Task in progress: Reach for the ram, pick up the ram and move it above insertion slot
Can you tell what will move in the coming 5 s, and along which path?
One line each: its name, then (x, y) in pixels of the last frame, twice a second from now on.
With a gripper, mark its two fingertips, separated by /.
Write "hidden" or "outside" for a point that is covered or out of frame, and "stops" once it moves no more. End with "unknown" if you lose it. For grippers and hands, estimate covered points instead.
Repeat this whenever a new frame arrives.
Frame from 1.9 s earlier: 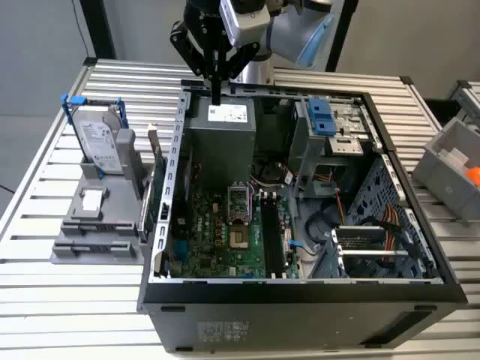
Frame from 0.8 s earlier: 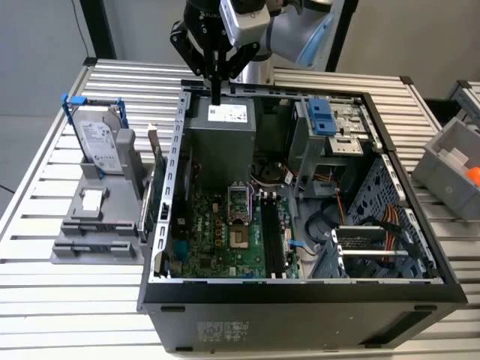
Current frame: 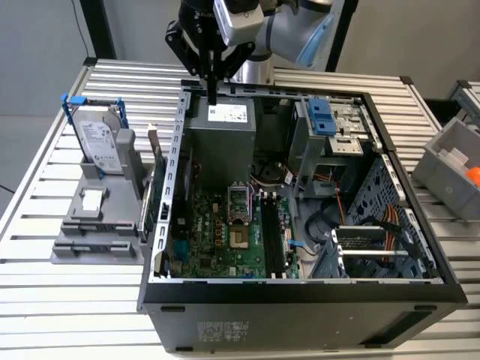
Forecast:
black robot gripper: (210, 104)/(215, 104) (207, 104)/(211, 104) (204, 104)/(208, 104) (200, 104)/(205, 104) (196, 104)/(201, 104) (194, 104)/(198, 104) (191, 103)/(195, 103) (188, 103)/(193, 103) (185, 103)/(190, 103) (183, 103)/(187, 103) (180, 103)/(184, 103)

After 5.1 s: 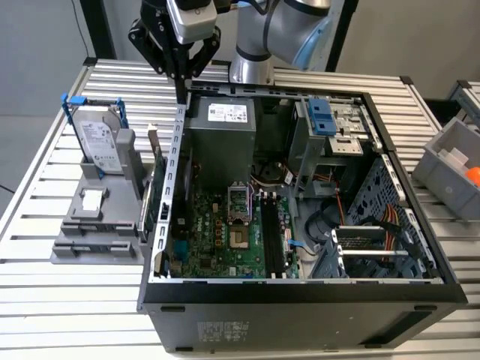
black robot gripper: (179, 103)/(184, 103) (176, 103)/(181, 103) (173, 103)/(178, 103) (170, 103)/(174, 103) (167, 103)/(171, 103) (163, 103)/(168, 103) (160, 103)/(165, 103) (157, 103)/(162, 103) (154, 103)/(158, 103) (150, 103)/(155, 103) (147, 102)/(151, 102)

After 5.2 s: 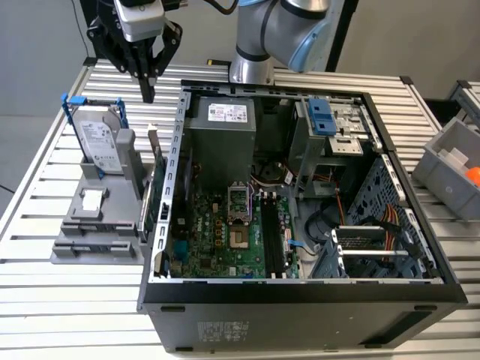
black robot gripper: (145, 102)/(150, 102) (143, 102)/(148, 102) (141, 102)/(146, 102) (139, 102)/(144, 102) (136, 102)/(141, 102) (133, 102)/(138, 102) (132, 102)/(136, 102) (130, 102)/(134, 102) (128, 102)/(133, 102) stops

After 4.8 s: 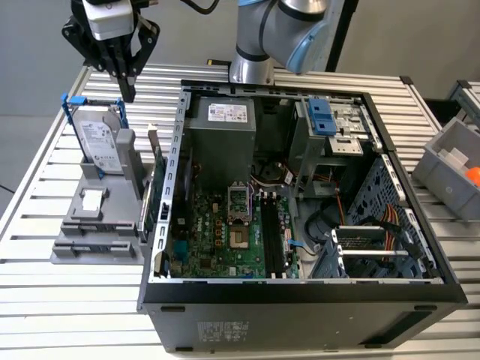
black robot gripper: (126, 102)/(131, 102) (125, 102)/(129, 102) (124, 102)/(128, 102) (122, 102)/(127, 102) (121, 102)/(126, 102) (120, 101)/(124, 101) (118, 101)/(123, 101) (117, 101)/(121, 101) (114, 101)/(118, 101) (109, 101)/(114, 101) (105, 101)/(109, 101)

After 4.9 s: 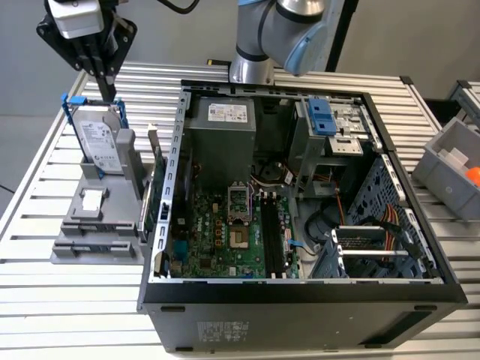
black robot gripper: (106, 101)/(110, 101) (101, 101)/(106, 101) (97, 101)/(102, 101) (94, 101)/(98, 101) (90, 101)/(95, 101) (86, 101)/(91, 101) (84, 100)/(88, 100) (81, 100)/(85, 100) (78, 100)/(83, 100) (75, 100)/(80, 100) (72, 100)/(77, 100)

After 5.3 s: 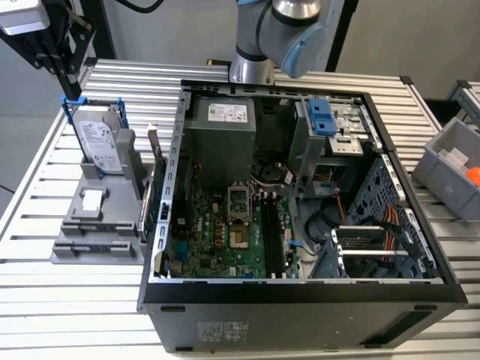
black robot gripper: (71, 100)/(75, 100) (68, 100)/(73, 100) (67, 100)/(71, 100) (66, 100)/(71, 100) (66, 100)/(71, 100) (65, 102)/(69, 102) (64, 105)/(68, 105) (62, 109)/(67, 109) (61, 112)/(65, 112) (59, 114)/(64, 114) (58, 117)/(63, 117)

